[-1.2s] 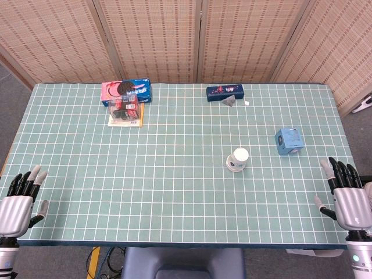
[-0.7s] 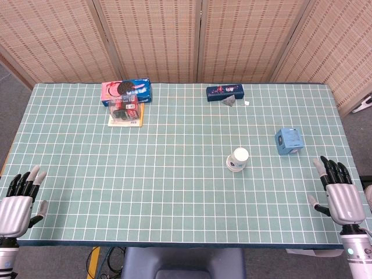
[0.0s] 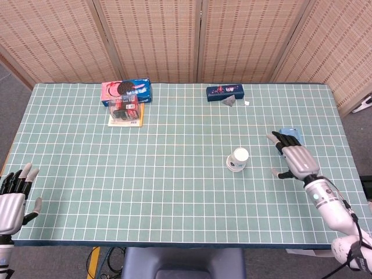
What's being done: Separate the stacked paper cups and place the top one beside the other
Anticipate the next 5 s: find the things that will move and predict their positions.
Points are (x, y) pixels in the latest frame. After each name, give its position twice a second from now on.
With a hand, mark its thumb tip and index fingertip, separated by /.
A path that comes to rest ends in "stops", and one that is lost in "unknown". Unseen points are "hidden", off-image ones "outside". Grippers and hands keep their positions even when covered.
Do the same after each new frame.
white paper cup with blue print: (238, 159) (238, 159) (238, 159) (238, 159) (237, 159) (237, 157) (246, 151) (268, 152) (271, 156) (264, 157) (261, 157)
left robot hand: (40, 199)/(38, 170) (35, 198)/(32, 169) (33, 199)/(30, 169) (31, 199)/(27, 169) (30, 199)/(27, 169) (33, 198)/(28, 168) (38, 196)/(31, 166) (37, 196)/(33, 167) (35, 197)/(31, 167) (32, 198)/(29, 168) (31, 198)/(27, 169)
right robot hand: (273, 169)/(267, 135) (258, 169)/(249, 134) (250, 169)/(242, 138) (245, 167)/(238, 142) (243, 165)/(237, 145) (244, 162)/(238, 144) (254, 158)/(249, 139) (275, 159)/(270, 139) (278, 161)/(274, 143) (271, 161)/(266, 145) (267, 161)/(262, 145)

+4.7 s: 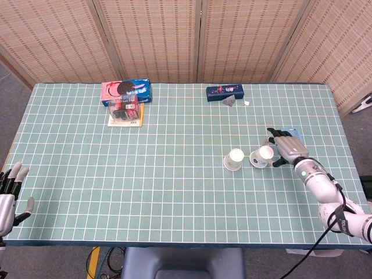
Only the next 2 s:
right robot hand: (268, 161)/(263, 145) (266, 161)/(261, 145) (266, 162)/(259, 139) (274, 166)/(269, 133) (302, 179)/(302, 141)

